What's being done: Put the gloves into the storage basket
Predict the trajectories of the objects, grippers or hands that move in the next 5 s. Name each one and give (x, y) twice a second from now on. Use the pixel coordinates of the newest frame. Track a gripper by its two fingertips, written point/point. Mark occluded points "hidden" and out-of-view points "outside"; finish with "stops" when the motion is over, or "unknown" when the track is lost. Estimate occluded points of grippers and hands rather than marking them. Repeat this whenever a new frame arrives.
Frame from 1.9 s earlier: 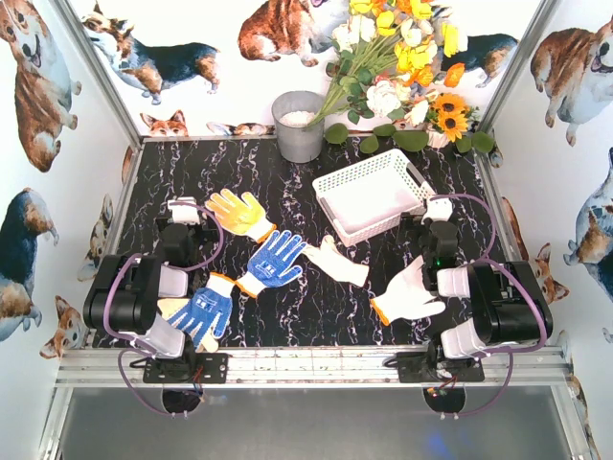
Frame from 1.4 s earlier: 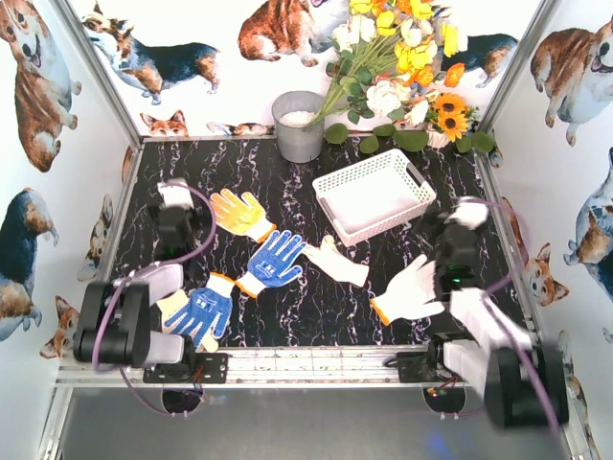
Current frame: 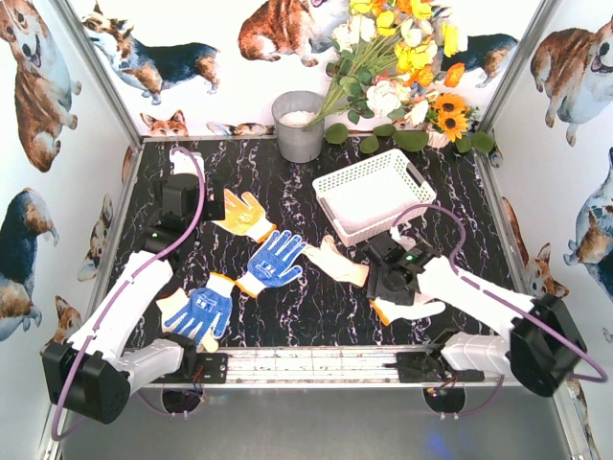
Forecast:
white glove with orange cuff: (407, 295) (407, 295) (370, 308) (335, 316) (311, 321) (306, 322) (306, 322) (309, 319) (306, 313) (301, 306) (296, 305)
cream rubber glove: (335, 263) (335, 263) (324, 262) (314, 262) (309, 263) (308, 264) (308, 264) (308, 263) (307, 259) stops
robot's left gripper: (178, 201)/(214, 199) (177, 201)/(214, 200) (180, 202)/(216, 201) (206, 231)/(238, 226) (251, 285)/(275, 278) (277, 298)/(297, 298) (281, 299)/(293, 298) (292, 306)/(297, 306) (294, 299)/(294, 299) (286, 285)/(286, 285) (272, 277)/(272, 277)
robot's right gripper: (375, 298)/(394, 301) (375, 304)/(389, 306) (339, 316)/(343, 315) (299, 324)/(302, 323) (301, 328)/(324, 318) (338, 311)/(360, 312) (330, 313)/(343, 315) (337, 304)/(342, 305) (337, 296)/(337, 296) (336, 295)/(336, 295) (326, 264)/(336, 264)

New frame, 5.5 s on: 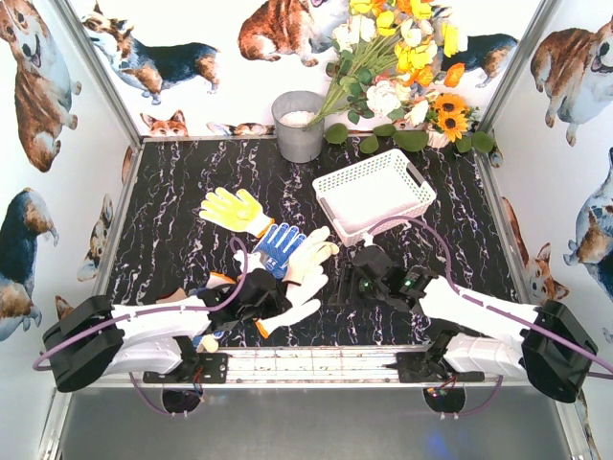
white glove with orange cuff: (291, 303) (287, 303) (286, 303) (313, 301) (346, 298) (349, 294) (349, 301) stops
robot's left gripper: (289, 305)/(291, 305) (267, 300)/(285, 295) (271, 300)/(280, 300) (293, 305)/(294, 304) (339, 303)/(339, 303) (349, 290)/(350, 290) (333, 311)/(340, 311) (335, 292)/(339, 292) (330, 290)/(332, 290) (326, 280)/(327, 280) (326, 273)/(327, 273)
robot's right gripper: (330, 302)/(345, 305) (313, 311)/(324, 314) (307, 305)/(314, 307) (343, 296)/(343, 296) (377, 294)/(377, 294) (371, 279)/(371, 279) (370, 290)/(370, 290) (375, 287)/(375, 287) (368, 284)/(368, 284) (368, 288)/(368, 288) (367, 285)/(376, 286)

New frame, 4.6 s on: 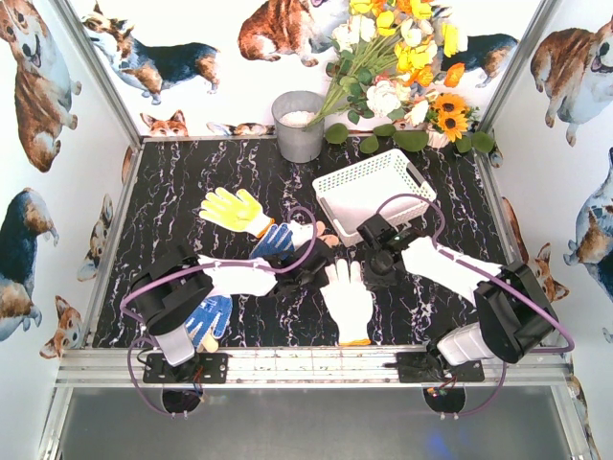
yellow dotted glove: (236, 212) (236, 212) (236, 212) (236, 212) (236, 212) (236, 212) (236, 212) (236, 212) (237, 211) (249, 218) (269, 242)
robot's left gripper: (325, 278)/(326, 278) (326, 271)/(328, 271) (327, 269)/(337, 269) (336, 294)/(339, 294) (330, 295)/(337, 295) (284, 246)/(309, 242) (243, 247)/(262, 237) (252, 237)/(264, 228) (254, 229)/(254, 229) (260, 222)/(260, 222) (281, 253)/(281, 253)
robot's right gripper: (369, 288)/(369, 288) (367, 283)/(378, 285) (362, 305)/(376, 308) (363, 312)/(369, 314) (363, 307)/(368, 309) (370, 276)/(382, 280) (376, 263)/(390, 264) (376, 279)/(389, 280) (376, 284)/(390, 283) (372, 284)/(385, 284) (350, 289)/(363, 296)

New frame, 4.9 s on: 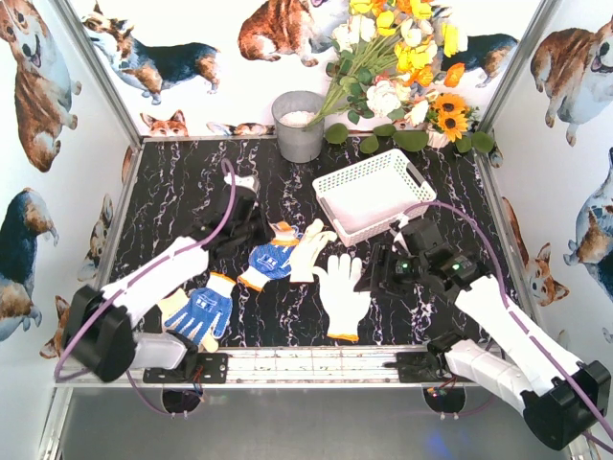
yellow dotted glove: (263, 228) (285, 280) (284, 281) (284, 283) (284, 283) (283, 282) (280, 281) (276, 282) (300, 271) (337, 268) (305, 262)
blue dotted glove: (270, 257) (272, 263) (272, 264) (272, 264) (272, 264) (272, 263) (268, 263) (254, 265) (265, 261) (298, 257) (266, 250)
robot's left gripper: (275, 235)/(275, 235) (288, 305)/(289, 305) (245, 282)/(273, 278) (240, 275)/(263, 264) (246, 273)/(260, 264) (252, 268)/(260, 262) (250, 268)/(251, 267) (241, 260)/(241, 260) (262, 241)/(262, 241) (304, 235)/(304, 235) (269, 228)/(269, 228)
robot's right gripper: (355, 289)/(369, 294) (336, 287)/(349, 295) (317, 293)/(330, 298) (306, 294)/(319, 297) (298, 291)/(310, 294) (296, 293)/(307, 295) (298, 294)/(298, 294) (292, 289)/(292, 289) (321, 265)/(321, 265) (354, 275)/(354, 275) (331, 271)/(331, 271)

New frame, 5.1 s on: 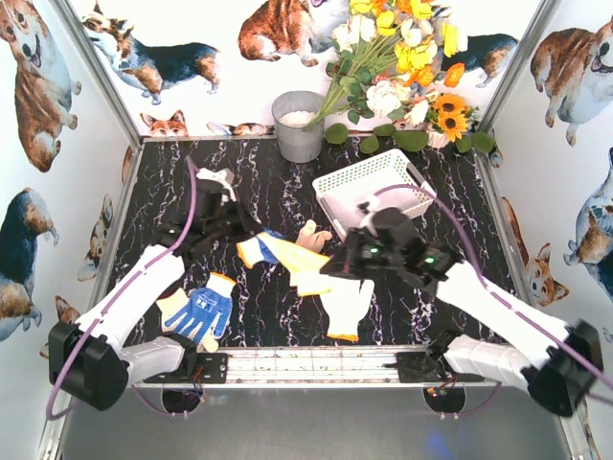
yellow dotted glove: (300, 262) (292, 299) (297, 308) (297, 309) (299, 310) (297, 300) (307, 285) (332, 271) (345, 264) (343, 275) (343, 290)
blue dotted glove: (261, 249) (241, 264) stops
robot's left gripper: (262, 229)/(262, 229) (237, 266)/(259, 258) (253, 287)/(266, 279) (266, 288)/(277, 282) (283, 284)/(286, 282) (279, 278)/(279, 278) (291, 246)/(291, 246) (324, 234)/(324, 234) (331, 232)/(331, 232) (331, 238)/(331, 238) (328, 255)/(328, 255)
robot's right gripper: (322, 272)/(322, 272) (307, 310)/(307, 310) (317, 323)/(317, 323) (317, 324)/(317, 324) (316, 324)/(316, 324) (310, 315)/(310, 315) (314, 283)/(314, 283) (347, 266)/(347, 266) (357, 259)/(357, 260) (355, 287)/(355, 287) (351, 310)/(351, 310)

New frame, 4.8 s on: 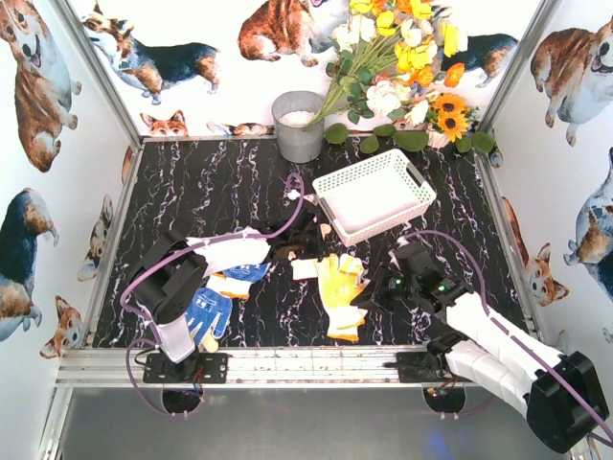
robot's left gripper: (329, 254)/(329, 254) (328, 256)/(328, 256) (328, 256)/(328, 256) (327, 255)/(327, 255) (312, 246)/(330, 245) (329, 263)/(339, 263) (350, 300)/(353, 301) (350, 313)/(352, 313) (350, 314)/(351, 314) (350, 314)/(351, 314) (347, 308)/(355, 309)
robot's right gripper: (352, 304)/(352, 304) (352, 315)/(352, 315) (356, 314)/(356, 314) (355, 317)/(355, 317) (353, 300)/(370, 309) (364, 289)/(380, 297) (362, 293)/(372, 299) (359, 295)/(365, 300) (362, 291)/(367, 295) (366, 288)/(367, 288) (363, 280)/(373, 284)

